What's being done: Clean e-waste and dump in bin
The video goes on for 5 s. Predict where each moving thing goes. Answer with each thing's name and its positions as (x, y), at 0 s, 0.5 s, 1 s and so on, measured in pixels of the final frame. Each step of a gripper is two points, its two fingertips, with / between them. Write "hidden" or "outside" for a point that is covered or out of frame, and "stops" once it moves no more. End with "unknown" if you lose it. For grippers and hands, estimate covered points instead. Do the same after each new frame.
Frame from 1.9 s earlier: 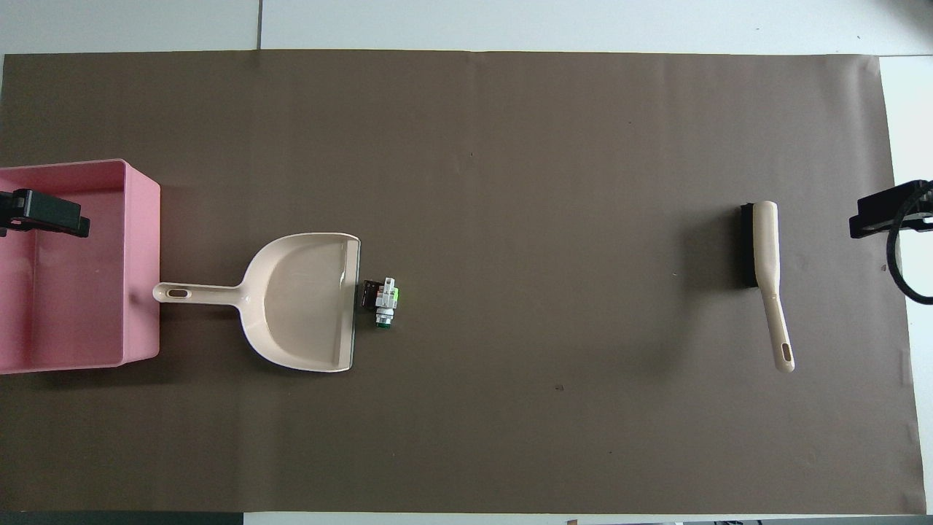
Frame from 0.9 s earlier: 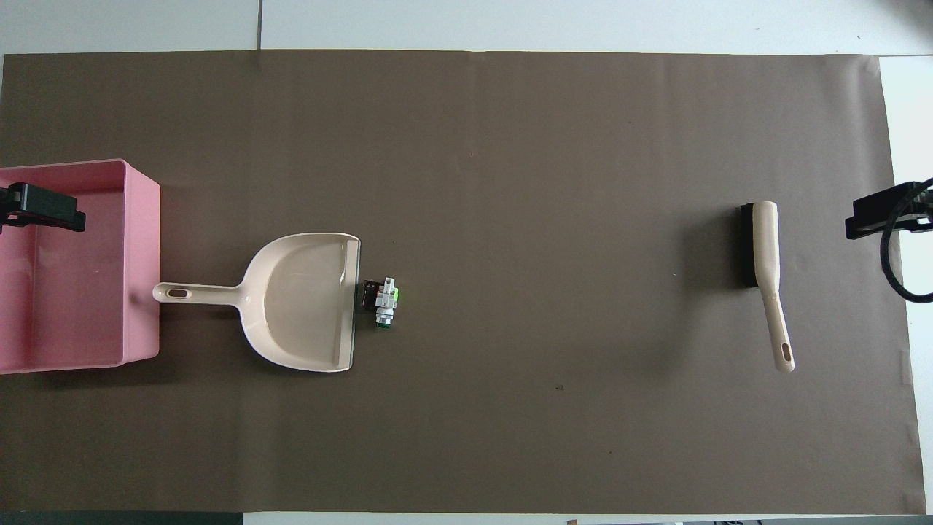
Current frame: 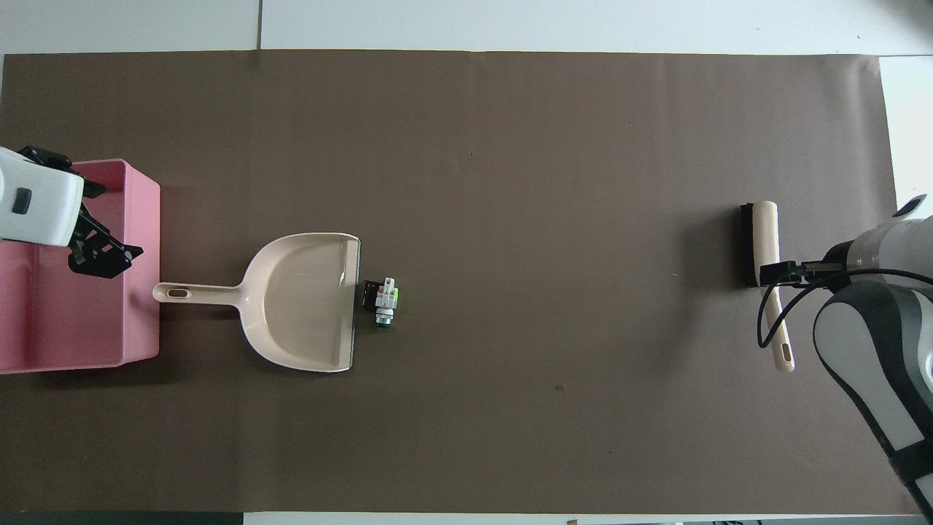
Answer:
beige dustpan: (286, 300) (286, 300) (286, 300) (286, 300) (285, 295) (262, 290) (272, 300) (281, 305) stops
beige hand brush with black bristles: (767, 277) (767, 277) (767, 277) (767, 277) (742, 263) (655, 269) (533, 301) (449, 314) (417, 331) (365, 344) (315, 340)
white and green push-button switch: (386, 302) (386, 302) (386, 302) (386, 302) (386, 302) (386, 302) (386, 302) (386, 302) (384, 302) (346, 307) (296, 302)
small black electronic component: (372, 295) (372, 295) (372, 295) (372, 295) (372, 295) (372, 295) (372, 295) (372, 295) (369, 294) (333, 288) (271, 274)
robot's left gripper: (131, 252)/(97, 194) (177, 298)/(165, 241) (208, 321)/(200, 269) (219, 322)/(214, 275) (221, 309)/(220, 290) (193, 302)/(192, 282) (205, 303)/(207, 284) (212, 309)/(214, 289) stops
robot's right gripper: (823, 281)/(764, 279) (807, 311)/(752, 307) (798, 316)/(752, 314) (776, 315)/(762, 315) (760, 301)/(745, 302) (663, 306)/(647, 306) (552, 338)/(536, 340) (464, 354)/(448, 356) (434, 364)/(420, 366) (377, 384)/(362, 385) (323, 376)/(307, 377)

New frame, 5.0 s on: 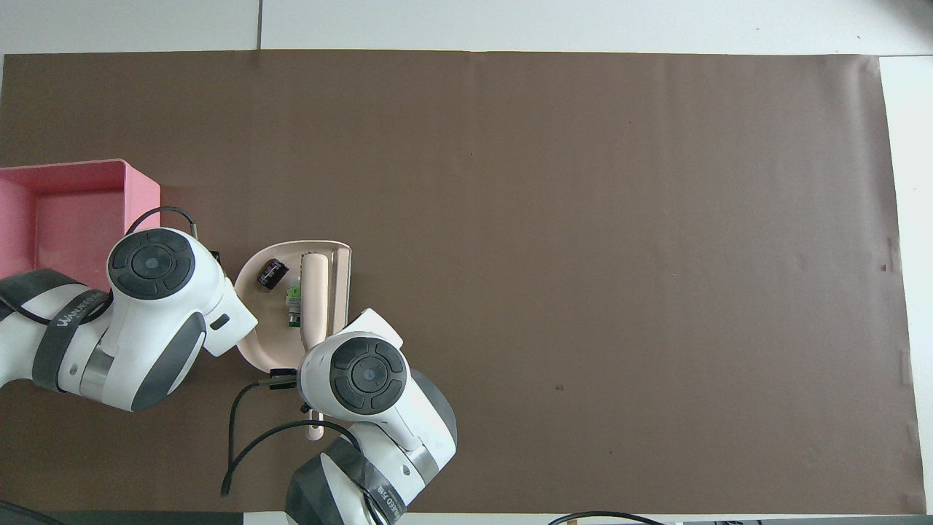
beige dustpan: (277, 306) (274, 300) (236, 275) (96, 247) (10, 257) (6, 263) (5, 247) (2, 220) (34, 257) (160, 273) (254, 285)
beige hand brush with black bristles: (315, 340) (335, 330) (489, 269) (666, 240) (740, 260) (742, 278) (743, 284) stops
white and green push-button switch: (296, 302) (299, 295) (261, 267) (125, 240) (31, 246) hidden (87, 280) (120, 303) (120, 303) hidden hidden
small black electronic component: (271, 274) (271, 269) (231, 240) (91, 211) (4, 214) hidden (38, 264) (68, 270) (60, 271) hidden hidden
robot's left gripper: (209, 313)/(210, 293) (209, 310)/(211, 291) (173, 284)/(174, 264) (18, 260)/(17, 237) outside outside outside outside outside (74, 264)/(80, 242) (203, 286)/(208, 266)
robot's right gripper: (324, 376)/(308, 377) (338, 376)/(321, 377) (498, 315)/(480, 313) (674, 273)/(657, 271) (762, 303)/(747, 302) (754, 318)/(739, 318) (757, 321)/(739, 321) (786, 293)/(731, 294) (830, 229)/(762, 233) outside/(853, 219) outside/(870, 220)

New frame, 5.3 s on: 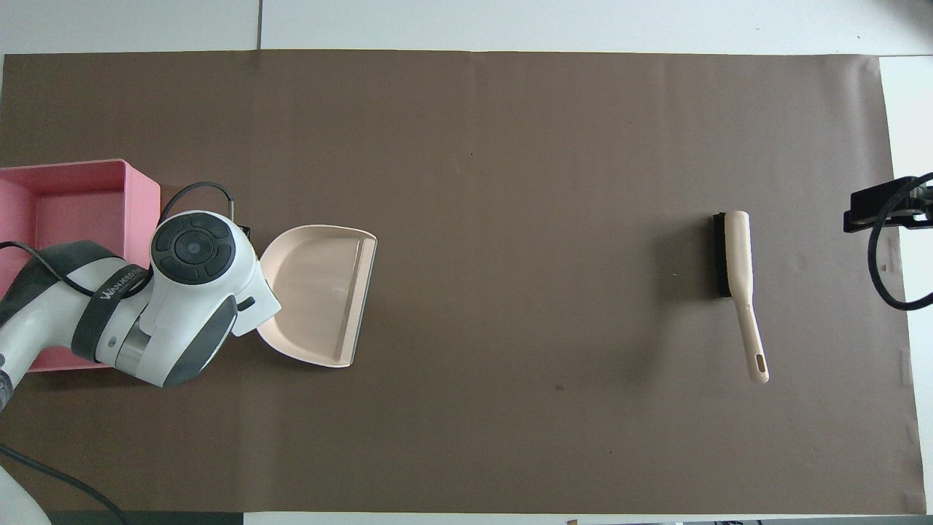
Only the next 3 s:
robot's left gripper: (229, 284)/(234, 265) (236, 290)/(239, 272) (233, 301)/(234, 266) (180, 315)/(143, 267) (170, 274)/(108, 263) (80, 227)/(4, 225) (46, 225)/outside
robot's right gripper: outside/(853, 221) outside/(853, 232) stops

